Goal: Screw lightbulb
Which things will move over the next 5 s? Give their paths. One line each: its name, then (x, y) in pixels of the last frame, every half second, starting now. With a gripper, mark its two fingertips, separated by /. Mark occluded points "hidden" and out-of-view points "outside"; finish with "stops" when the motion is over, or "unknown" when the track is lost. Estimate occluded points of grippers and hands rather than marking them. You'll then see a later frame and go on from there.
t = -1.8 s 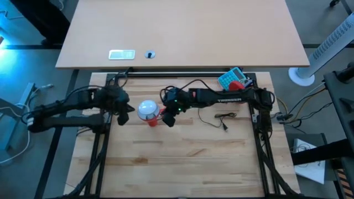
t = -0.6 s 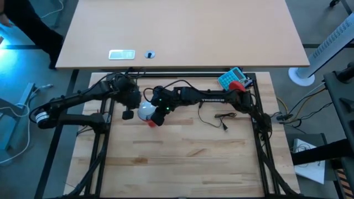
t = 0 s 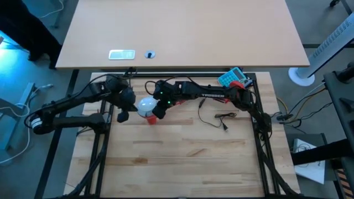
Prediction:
robot's left gripper: (137, 111)/(137, 111) (140, 103)/(140, 103) (142, 101)/(142, 101) (140, 102)/(140, 102) (137, 107)/(137, 107) (141, 103)/(141, 103) (139, 107)/(139, 107) (137, 103)/(137, 103) (141, 102)/(141, 102) (140, 104)/(140, 104) (137, 100)/(137, 100)

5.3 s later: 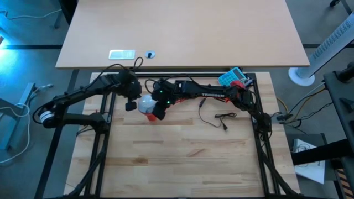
robot's left gripper: (141, 97)/(141, 97) (140, 100)/(140, 100) (137, 103)/(137, 103) (143, 98)/(143, 98) (141, 100)/(141, 100) (137, 99)/(137, 99) (145, 93)/(145, 93) (142, 96)/(142, 96) (137, 99)/(137, 99) (142, 98)/(142, 98) (139, 101)/(139, 101)
robot's right gripper: (154, 108)/(154, 108) (154, 106)/(154, 106) (157, 102)/(157, 102) (155, 109)/(155, 109) (156, 105)/(156, 105) (158, 104)/(158, 104) (151, 108)/(151, 108) (153, 107)/(153, 107) (157, 104)/(157, 104) (152, 109)/(152, 109) (154, 105)/(154, 105)

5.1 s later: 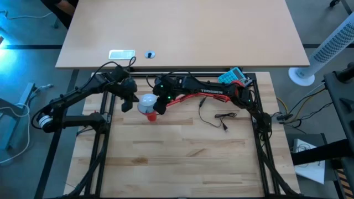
robot's right gripper: (156, 104)/(156, 104) (155, 106)/(155, 106) (154, 107)/(154, 107) (157, 102)/(157, 102) (155, 108)/(155, 108) (155, 107)/(155, 107) (157, 99)/(157, 99) (156, 104)/(156, 104) (155, 103)/(155, 103) (157, 97)/(157, 97) (154, 103)/(154, 103)

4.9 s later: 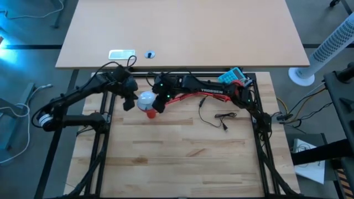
robot's left gripper: (138, 99)/(138, 99) (140, 100)/(140, 100) (137, 101)/(137, 101) (138, 90)/(138, 90) (141, 87)/(141, 87) (143, 88)/(143, 88) (139, 93)/(139, 93) (138, 94)/(138, 94) (135, 99)/(135, 99) (136, 97)/(136, 97) (142, 95)/(142, 95)
robot's right gripper: (155, 102)/(155, 102) (154, 101)/(154, 101) (156, 95)/(156, 95) (154, 103)/(154, 103) (154, 99)/(154, 99) (154, 100)/(154, 100) (157, 94)/(157, 94) (157, 103)/(157, 103) (154, 103)/(154, 103) stops

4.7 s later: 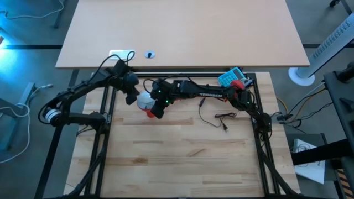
white lightbulb: (147, 100) (147, 100) (147, 99) (147, 99) (148, 97) (148, 97) (147, 97) (144, 94) (142, 91) (141, 91) (134, 86)
robot's left gripper: (140, 94)/(140, 94) (140, 98)/(140, 98) (135, 101)/(135, 101) (142, 95)/(142, 95) (138, 102)/(138, 102) (137, 97)/(137, 97) (140, 95)/(140, 95) (140, 90)/(140, 90) stops
robot's right gripper: (154, 106)/(154, 106) (155, 102)/(155, 102) (157, 100)/(157, 100) (154, 103)/(154, 103) (159, 94)/(159, 94) (158, 98)/(158, 98) (154, 100)/(156, 96) (148, 101)/(151, 93) (143, 97)/(147, 90) (142, 99)/(146, 91) (137, 95)/(141, 85)

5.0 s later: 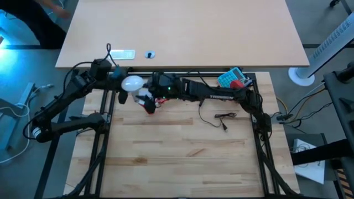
white lightbulb: (134, 86) (136, 83) (136, 78) (135, 72) (139, 70) (155, 75) (167, 88) (179, 101) (189, 112) stops
robot's left gripper: (139, 88)/(139, 88) (142, 85)/(142, 85) (146, 83)/(146, 83) (146, 83)/(146, 83) (138, 84)/(138, 84) (131, 87)/(131, 87) (130, 87)/(130, 87) (131, 87)/(131, 87) stops
robot's right gripper: (137, 95)/(141, 85) (135, 90)/(139, 82) (132, 85)/(137, 76) (131, 79)/(135, 72) (135, 75)/(139, 69) (154, 85)/(159, 79) (165, 107)/(169, 102) (174, 121)/(180, 118) (187, 116)/(193, 117) (187, 117)/(194, 119) (188, 117)/(200, 119)

